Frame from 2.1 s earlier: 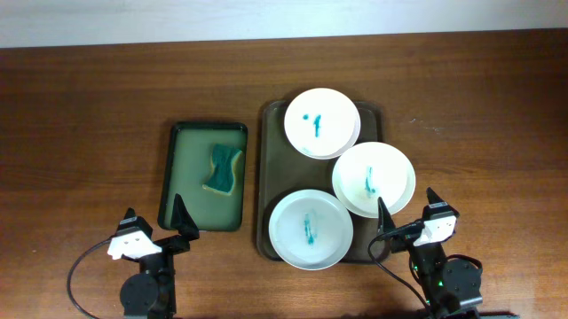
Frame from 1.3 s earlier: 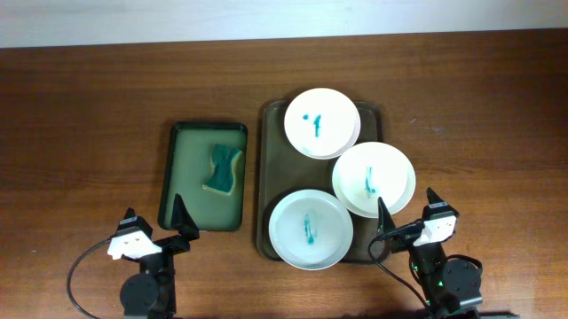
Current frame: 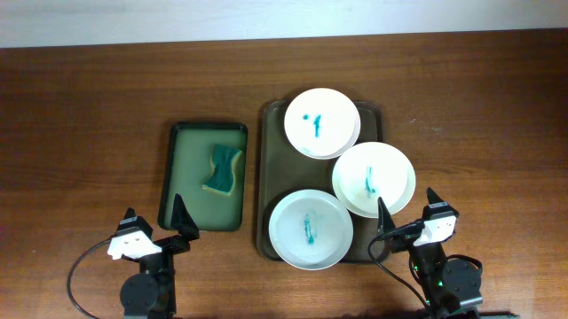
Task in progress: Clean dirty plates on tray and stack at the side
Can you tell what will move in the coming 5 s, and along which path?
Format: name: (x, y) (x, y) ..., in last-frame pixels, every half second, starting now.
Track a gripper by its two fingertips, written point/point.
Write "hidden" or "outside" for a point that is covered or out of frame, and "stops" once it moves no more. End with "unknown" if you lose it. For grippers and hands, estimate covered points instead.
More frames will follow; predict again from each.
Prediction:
green and yellow sponge: (223, 169) (223, 169) (223, 169) (223, 169) (222, 170) (220, 173) (220, 174) (217, 167) (235, 144) (278, 152) (330, 168)
robot's left gripper: (134, 209)/(177, 196) (148, 199)/(192, 195) (154, 168)/(202, 170) (182, 162)/(215, 157) (224, 171)/(224, 171) (215, 168)/(223, 167) (214, 160)/(233, 160) (223, 164)/(223, 164) (220, 153)/(220, 153) (357, 148)/(357, 148) (366, 169)/(366, 169)
robot's right gripper: (382, 199)/(426, 191) (380, 198)/(425, 188) (390, 191)/(440, 173) (362, 187)/(402, 175) (354, 187)/(385, 182) (354, 188)/(386, 184) (369, 180)/(404, 183) (410, 175)/(442, 187) (407, 178)/(436, 187) (409, 170)/(425, 176) (408, 179)/(410, 180)

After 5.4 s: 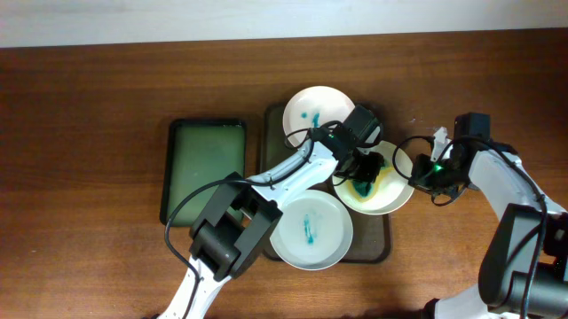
green and yellow sponge: (367, 180) (372, 181) (380, 184) (350, 173) (313, 161) (218, 145) (207, 184) stops
cream plate: (374, 177) (374, 178) (373, 178) (366, 175) (369, 174) (371, 168) (359, 156) (348, 152) (356, 147) (374, 148) (412, 149)
robot's left gripper: (374, 174)/(374, 174) (357, 163)/(357, 163) (398, 184)/(398, 184) (343, 162)/(343, 162) (322, 144)/(322, 144) (214, 131)/(214, 131) (208, 174)/(211, 174) (191, 160)/(231, 156) stops
robot's right gripper: (409, 183)/(409, 183) (406, 183)/(406, 183) (411, 185)/(411, 185) (403, 184)/(403, 184) (408, 179)/(409, 179) (412, 164)/(412, 164) (396, 152)/(396, 152) (377, 151)/(378, 151) (384, 148)/(384, 148) (385, 149)/(385, 149) (426, 148)/(426, 148)

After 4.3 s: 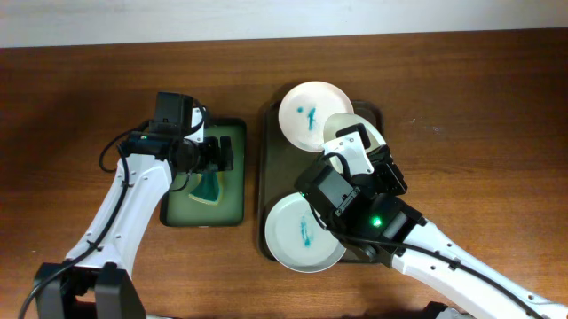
green and yellow sponge: (207, 183) (207, 183) (207, 183) (207, 183) (207, 183) (207, 183) (209, 183) (213, 181) (219, 158) (280, 171) (310, 184)
cream plate: (357, 148) (395, 148) (450, 155) (452, 166) stops
pale blue plate: (307, 232) (307, 232) (307, 232) (307, 232) (314, 217) (322, 200) (327, 191) stops
robot's left gripper: (191, 160)/(231, 156) (191, 160)/(231, 156) (191, 160)/(231, 156) (191, 160)/(231, 156) (191, 160)/(231, 156) (194, 163)/(234, 159) (217, 182)/(217, 182) (216, 182)/(216, 182) (218, 153)/(218, 153) (301, 155)/(301, 155) (333, 186)/(333, 186)
robot's right gripper: (385, 149)/(385, 149) (392, 147)/(392, 147) (495, 171)/(496, 171) (427, 170)/(447, 181) (344, 229)/(351, 228) (363, 186)/(363, 186) (367, 192)/(369, 192) (368, 192)/(370, 193) (364, 189)/(369, 189) (359, 190)/(359, 190) (362, 189)/(362, 189)

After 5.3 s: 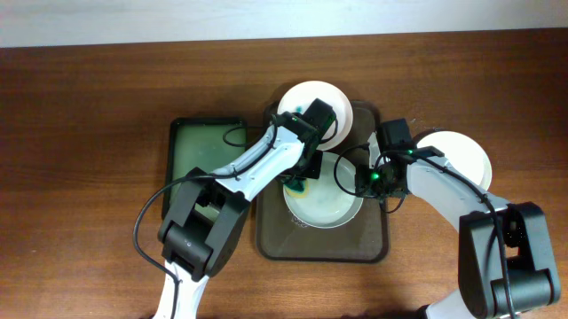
green and yellow sponge: (300, 180) (336, 193) (304, 183) (270, 173) (235, 164) (205, 178) stops
pale blue plate: (324, 191) (324, 190) (318, 186) (318, 187) (320, 189) (334, 191) (338, 177) (339, 172) (350, 167) stops
robot's left gripper: (299, 173)/(299, 173) (349, 193)/(349, 193) (297, 176)/(297, 176) (344, 188)/(344, 188) (282, 155)/(282, 155) (204, 173)/(207, 172) (180, 177)/(222, 169) stops
robot's right gripper: (361, 188)/(361, 188) (361, 189)/(361, 189) (355, 189)/(356, 189) (357, 189)/(358, 189) (356, 190)/(356, 190) (372, 183)/(372, 183) (365, 168)/(365, 167) (360, 170)/(360, 170) (370, 164)/(370, 163) stops

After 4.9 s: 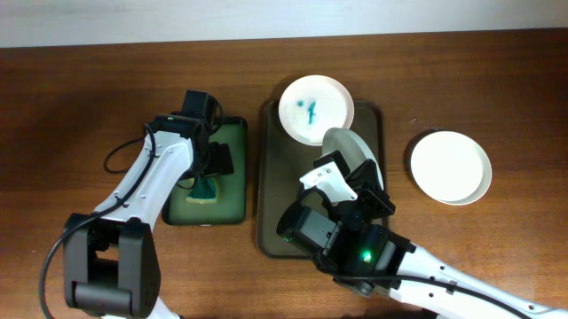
pale blue plate: (352, 166) (357, 159) (373, 162) (432, 155) (449, 162) (451, 167) stops
pale pink plate: (316, 110) (316, 110) (316, 110) (316, 110) (316, 110) (319, 111) (331, 149) (336, 186) (335, 193) stops
robot's left gripper: (180, 177)/(222, 169) (180, 177)/(222, 169) (180, 177)/(222, 169) (180, 177)/(222, 169) (180, 177)/(222, 169) (180, 177)/(222, 169) (180, 178)/(222, 169) (179, 178)/(221, 169) (191, 174)/(214, 168) (204, 175)/(204, 175) (211, 170)/(211, 170)
robot's right gripper: (370, 163)/(371, 163) (372, 162)/(372, 162) (403, 163)/(403, 163) (462, 169)/(463, 169) (416, 147)/(437, 155) (352, 119)/(370, 118) (359, 148)/(359, 148) (363, 194)/(374, 197) (372, 167)/(392, 168) (376, 171)/(396, 173) (373, 177)/(393, 179)

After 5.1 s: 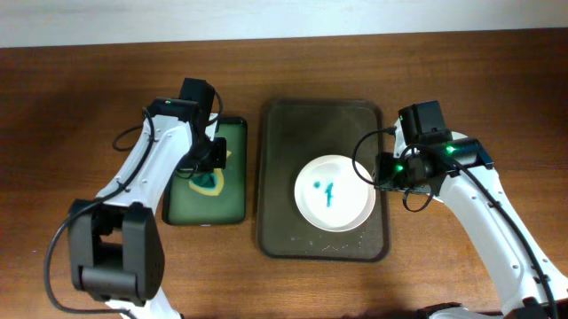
green and yellow sponge: (208, 175) (294, 164) (318, 180) (321, 182) (313, 179) (331, 185) (270, 163) (209, 179) stops
pale pink plate: (335, 193) (334, 192) (332, 187) (332, 187) (329, 185) (329, 185) (330, 186) (334, 186) (347, 175) (337, 171) (339, 167)
robot's left gripper: (211, 170)/(211, 170) (306, 165)/(306, 165) (333, 181)/(333, 181) (329, 180)/(329, 180) (318, 172)/(318, 172) (348, 190)/(348, 190) (256, 132)/(256, 132) (207, 174)/(211, 173) (192, 150)/(224, 142) (183, 152)/(229, 140) (183, 152)/(229, 140)
robot's right gripper: (374, 177)/(393, 179) (366, 195)/(380, 196) (367, 190)/(367, 190) (368, 189)/(368, 189) (365, 189)/(365, 189) (365, 189)/(365, 189) (365, 190)/(366, 190) (380, 180)/(381, 180) (385, 171)/(385, 171) (367, 168)/(368, 168) (368, 166)/(368, 166)

